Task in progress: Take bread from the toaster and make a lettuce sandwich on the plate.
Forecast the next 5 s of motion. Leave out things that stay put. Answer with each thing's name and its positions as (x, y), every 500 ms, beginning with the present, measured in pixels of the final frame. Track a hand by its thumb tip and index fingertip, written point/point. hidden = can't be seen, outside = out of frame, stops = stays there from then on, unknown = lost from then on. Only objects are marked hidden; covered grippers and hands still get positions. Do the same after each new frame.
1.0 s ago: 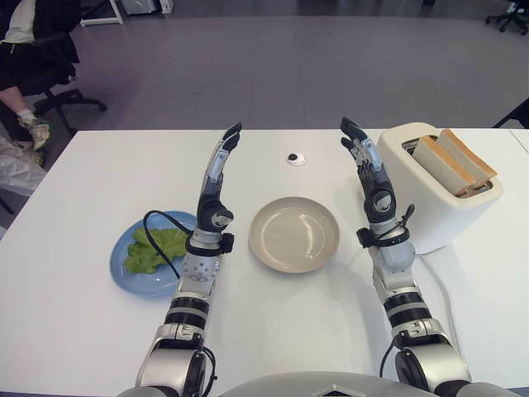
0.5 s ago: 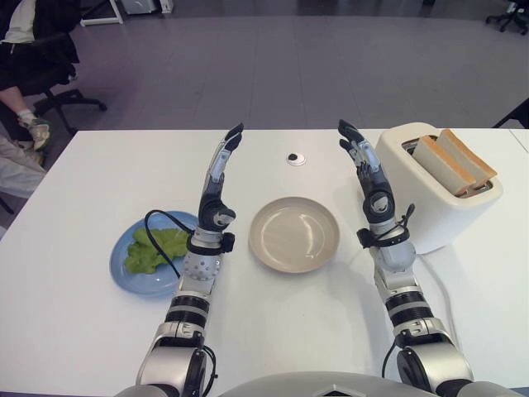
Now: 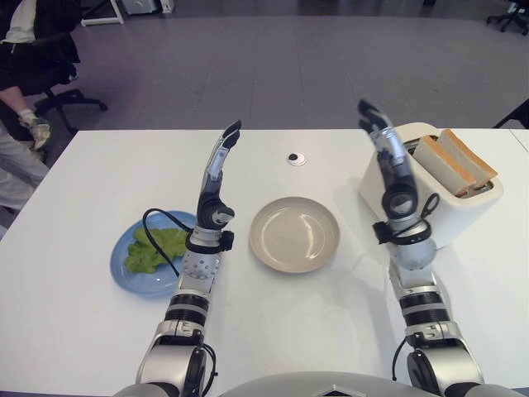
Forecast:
white bread slice: (460, 165) (460, 165) (463, 162) (491, 118) (429, 120) (290, 248) (291, 251) (297, 256) stops
green lettuce leaf: (161, 249) (161, 249) (161, 249) (161, 249) (161, 249) (162, 247) (163, 250) (165, 248) (165, 248) (165, 248) (170, 240)
beige plate: (294, 235) (294, 235) (294, 235) (294, 235) (294, 237) (292, 249) (293, 251) stops
left robot hand: (231, 216)/(240, 124) (220, 213)/(222, 120) (217, 213)/(218, 121) (214, 208)/(208, 128) (195, 229)/(183, 177) (169, 264)/(162, 219) (171, 259)/(175, 237) (175, 213)/(182, 204) (180, 243)/(182, 213) (181, 265)/(178, 229) (173, 249)/(177, 233)
right robot hand: (398, 205)/(361, 103) (474, 172)/(487, 116) (478, 169)/(493, 143) outside (474, 131)/(484, 126) (304, 234)/(308, 218) (310, 234)/(300, 203) (332, 213)/(318, 171) (367, 203)/(344, 145) (393, 197)/(365, 127) (399, 199)/(368, 125)

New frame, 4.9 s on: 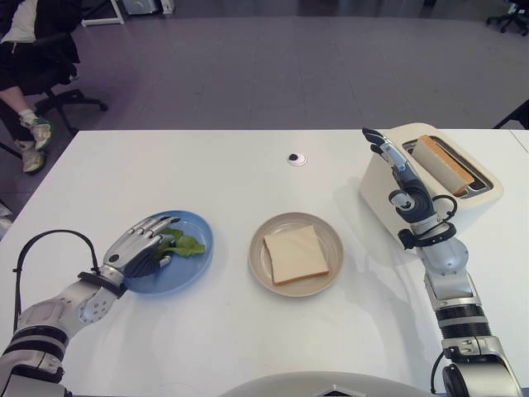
white bread slice: (297, 256) (297, 256) (296, 256) (295, 256) (295, 256) (295, 256) (295, 256) (295, 253) (289, 246) (286, 234) (287, 221)
white bread slice: (440, 170) (440, 170) (439, 167) (439, 164) (402, 185) (357, 211) (311, 238) (301, 243) (297, 237) (295, 226) (295, 211)
green lettuce leaf: (167, 246) (181, 215) (233, 231) (284, 247) (294, 250) (294, 250) (294, 250) (294, 248) (288, 244) (285, 233) (286, 218)
beige plate: (296, 254) (296, 254) (296, 254) (296, 254) (296, 254) (296, 254) (296, 254) (295, 252) (289, 247) (287, 235) (287, 220)
left robot hand: (170, 256)/(174, 241) (185, 218)/(188, 203) (231, 244)/(243, 209) (276, 271)/(297, 215) (270, 287)/(304, 224) (251, 302)/(299, 234) (232, 316)/(294, 244) (268, 318)/(311, 262) (276, 275)/(292, 253) (259, 241)/(262, 217) (244, 233)/(243, 174)
right robot hand: (392, 199)/(362, 131) (427, 196)/(393, 100) (437, 185)/(423, 124) (447, 173)/(452, 147) (413, 186)/(419, 168) (367, 204)/(371, 188) (322, 223)/(323, 209) (313, 225)/(311, 212) (334, 203)/(325, 189) (360, 192)/(344, 161) (381, 197)/(359, 139)

